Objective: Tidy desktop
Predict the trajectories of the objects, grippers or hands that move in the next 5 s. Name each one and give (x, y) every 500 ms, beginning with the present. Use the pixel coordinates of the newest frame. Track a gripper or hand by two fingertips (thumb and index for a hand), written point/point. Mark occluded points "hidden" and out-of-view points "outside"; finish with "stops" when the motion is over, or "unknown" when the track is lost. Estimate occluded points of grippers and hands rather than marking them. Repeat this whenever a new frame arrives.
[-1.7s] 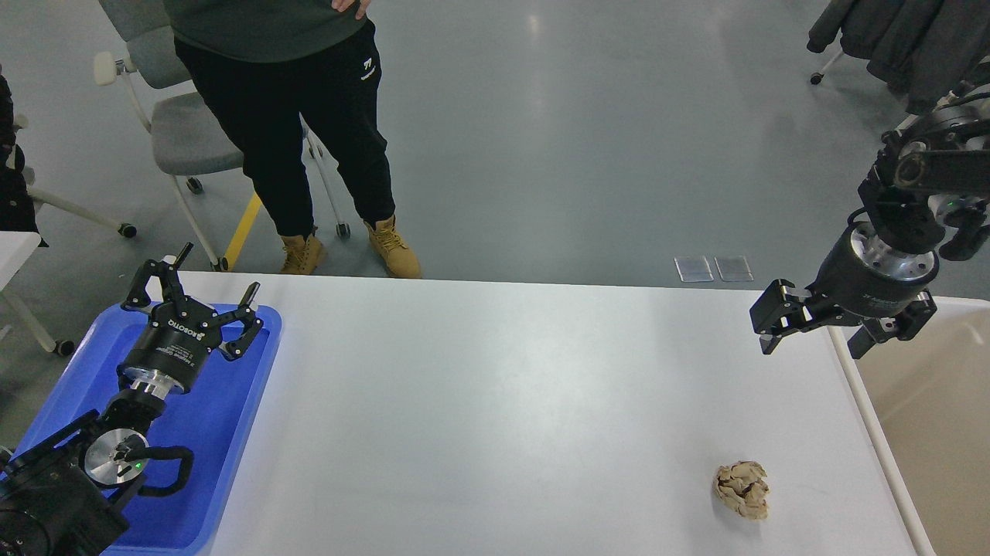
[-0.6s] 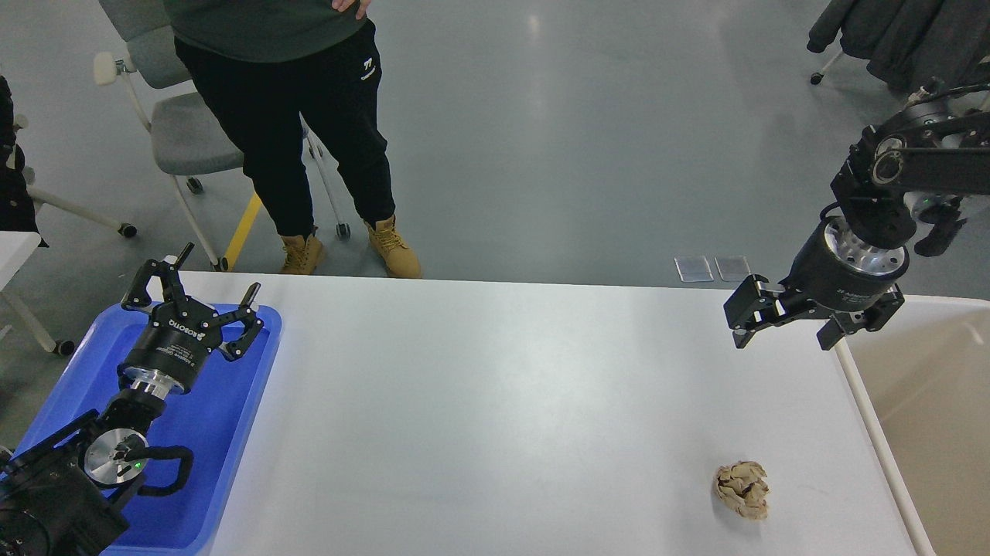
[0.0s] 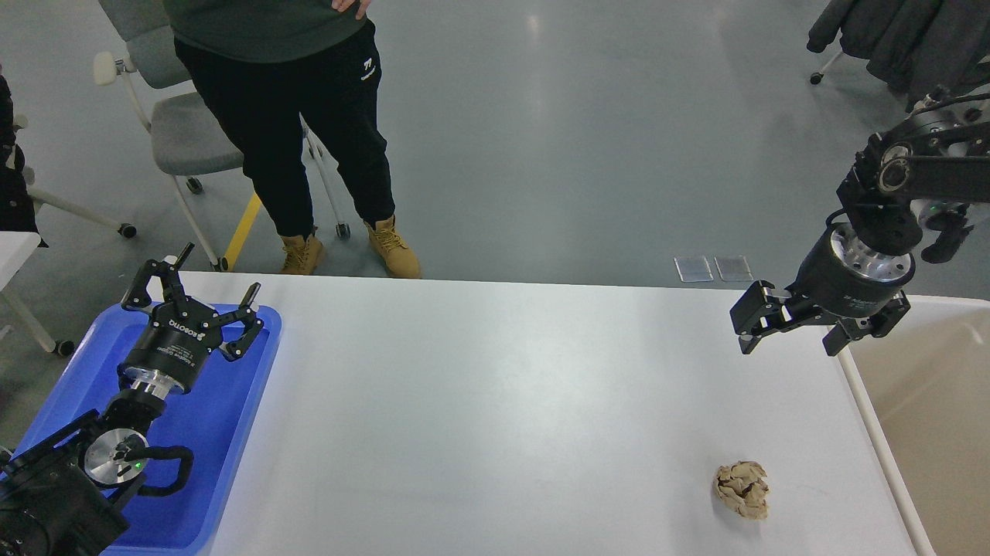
crumpled brown paper ball: (742, 490) (742, 490) (742, 490) (742, 490) (742, 490) (742, 490) (744, 490) (752, 488) (764, 457) (781, 393) (806, 334)
robot's right gripper: (733, 336)/(808, 342) (749, 341)/(824, 349) (745, 378)/(816, 387) (733, 437)/(800, 452) (736, 462)/(801, 481) (697, 466)/(758, 478) (702, 475)/(761, 484) (736, 478)/(736, 478) (744, 456)/(744, 456) (751, 384)/(751, 384) (778, 313)/(778, 313)

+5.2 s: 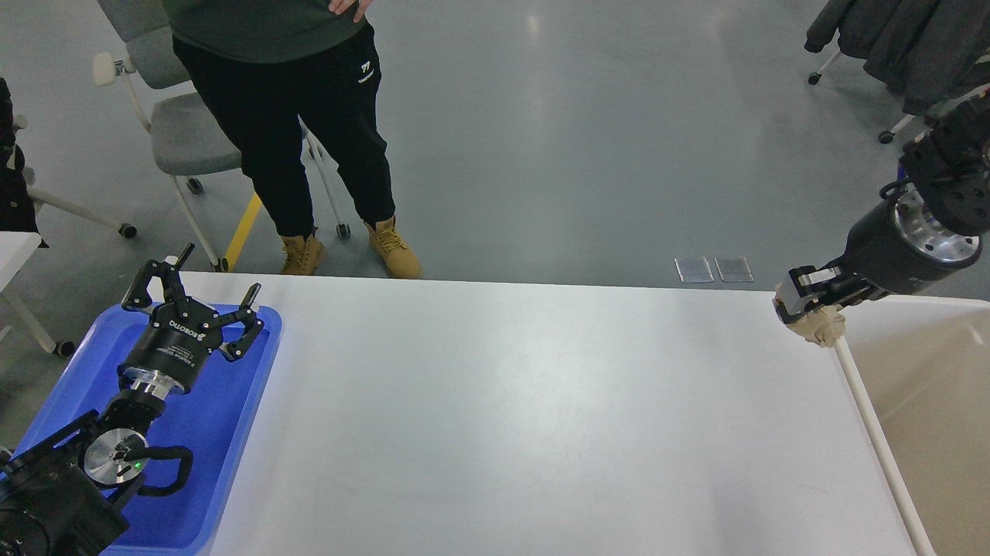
crumpled brown paper ball: (814, 318) (852, 284) hidden hidden hidden hidden hidden (973, 443) hidden hidden hidden
person's hand: (329, 5)/(334, 14) (326, 10)/(332, 18) (345, 34)/(358, 35) outside (351, 26)/(362, 32) outside outside outside outside outside outside
robot's right gripper: (784, 295)/(784, 295) (809, 268)/(809, 268) (961, 232)/(961, 232) outside outside outside outside outside outside outside outside/(970, 94)

